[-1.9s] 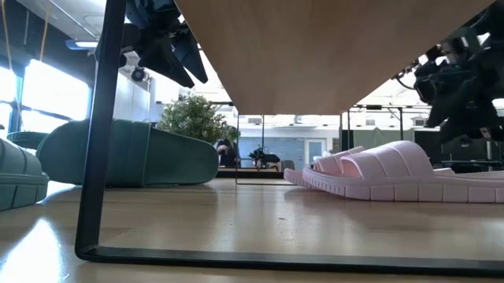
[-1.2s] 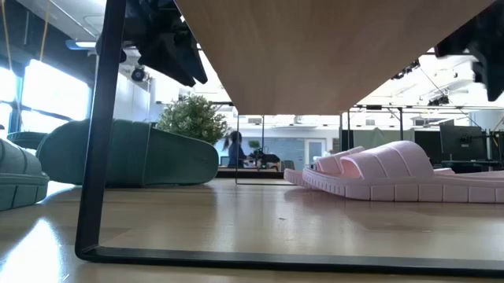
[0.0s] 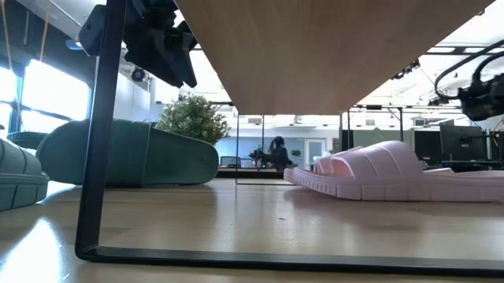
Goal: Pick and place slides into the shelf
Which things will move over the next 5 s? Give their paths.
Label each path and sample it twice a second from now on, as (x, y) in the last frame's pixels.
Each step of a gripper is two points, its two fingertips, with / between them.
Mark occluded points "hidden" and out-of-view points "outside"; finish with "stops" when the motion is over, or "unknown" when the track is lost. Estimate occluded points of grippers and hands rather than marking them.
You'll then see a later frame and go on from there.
pink slide: (398, 177) (367, 176) (347, 176) stops
pink slide: (367, 172) (367, 172) (367, 172) (367, 172) (367, 172) (367, 172) (367, 172) (367, 172) (360, 172) (334, 172) (308, 172)
robot's right gripper: outside (481, 183)/(481, 183) (455, 177)/(455, 177) (467, 169)/(467, 169) (482, 161)/(482, 161) (460, 162)/(460, 162) (456, 145)/(456, 145) (453, 171)/(453, 171) (442, 175)/(442, 175) (407, 177)/(407, 177) (383, 181)/(383, 181)

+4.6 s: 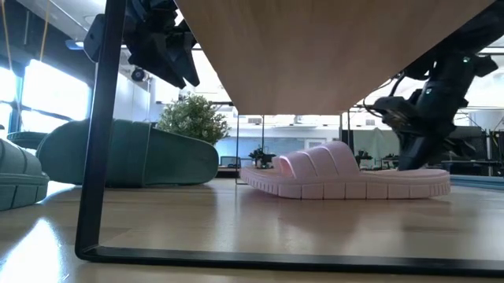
pink slide: (345, 176) (345, 176) (345, 176) (345, 176) (344, 176) (337, 176) (314, 176) (305, 176) stops
pink slide: (330, 172) (305, 172) (299, 172) (298, 172) (298, 172) (298, 172) hidden hidden hidden hidden hidden
robot's left gripper: (200, 84)/(189, 88) (199, 84)/(189, 88) (196, 87)/(185, 91) (158, 111)/(143, 111) (180, 124)/(167, 123) (188, 143)/(176, 144) (190, 159)/(178, 160) (203, 160)/(192, 162) (205, 160)/(195, 163) (209, 159)/(201, 163) (198, 160)/(191, 164)
robot's right gripper: (402, 177)/(402, 177) (381, 181)/(381, 181) (387, 182)/(387, 182) (449, 162)/(449, 162) (451, 169)/(451, 169) (437, 177)/(437, 177) (419, 177)/(419, 177) (406, 178)/(406, 178) (400, 175)/(400, 175) (400, 176)/(400, 176) (414, 171)/(414, 171)

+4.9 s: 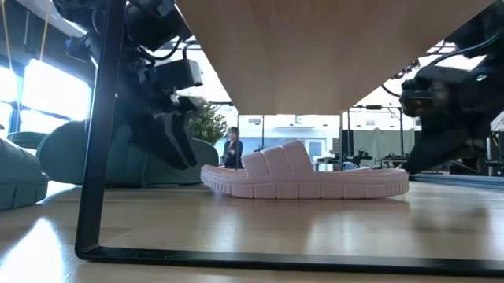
robot's left gripper: (199, 163)/(192, 168) (198, 153)/(191, 156) (198, 158)/(191, 161) (205, 168)/(199, 172) (212, 160)/(208, 165) (209, 161)/(206, 167) (196, 145)/(192, 150) (189, 99)/(185, 100) (116, 94)/(113, 85) (97, 133)/(99, 128) (113, 146)/(117, 142)
robot's right gripper: (408, 172)/(408, 172) (430, 172)/(430, 172) (418, 186)/(418, 186) (399, 190)/(399, 190) (403, 191)/(403, 191) (401, 191)/(401, 191) (412, 196)/(412, 196) (417, 200)/(417, 200) (422, 201)/(422, 201) stops

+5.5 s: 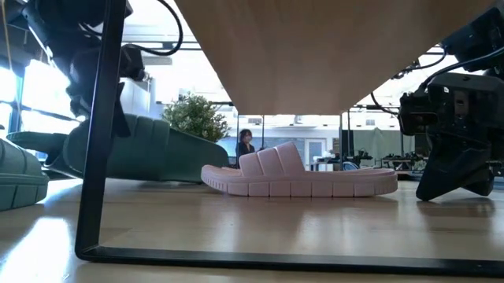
dark green slide: (143, 151) (155, 119) (154, 63) (161, 15) hidden hidden hidden hidden hidden hidden hidden
robot's left gripper: (133, 137)/(133, 137) (146, 104)/(146, 103) (141, 49)/(141, 49) outside outside outside outside outside stops
robot's right gripper: (424, 201)/(424, 201) (427, 197)/(427, 197) (430, 177)/(430, 177) (407, 78)/(407, 78) outside outside outside outside outside outside outside

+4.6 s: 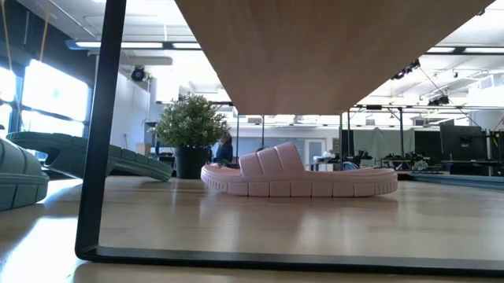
dark green slide: hidden hidden hidden hidden hidden hidden hidden (488, 25) (458, 71) (427, 117) (385, 154)
robot's right gripper: outside outside outside outside outside outside outside outside outside outside (491, 109)/(497, 115)

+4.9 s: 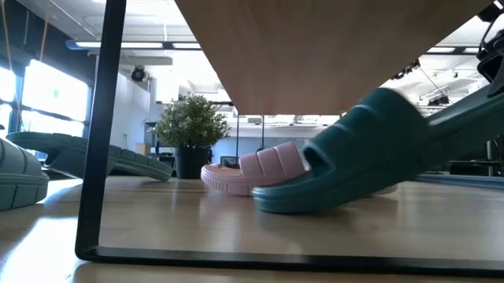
dark green slide: (392, 150) (354, 167) (354, 174) (361, 178) (351, 178) (340, 177) (335, 176) (329, 175) (326, 176) stops
robot's left gripper: outside outside (188, 2)/outside (158, 95)/(145, 83) (181, 148)/(172, 141) (202, 167)/(196, 161) (208, 164)/(201, 158) (205, 162)/(197, 154) stops
robot's right gripper: (499, 101)/outside (456, 148)/(461, 154) (467, 164)/(473, 170) (500, 177)/outside (456, 176)/(463, 182) (442, 180)/(449, 185) (435, 179)/(441, 184) (425, 172)/(434, 181) (419, 170)/(448, 195) (433, 174)/(465, 195) outside

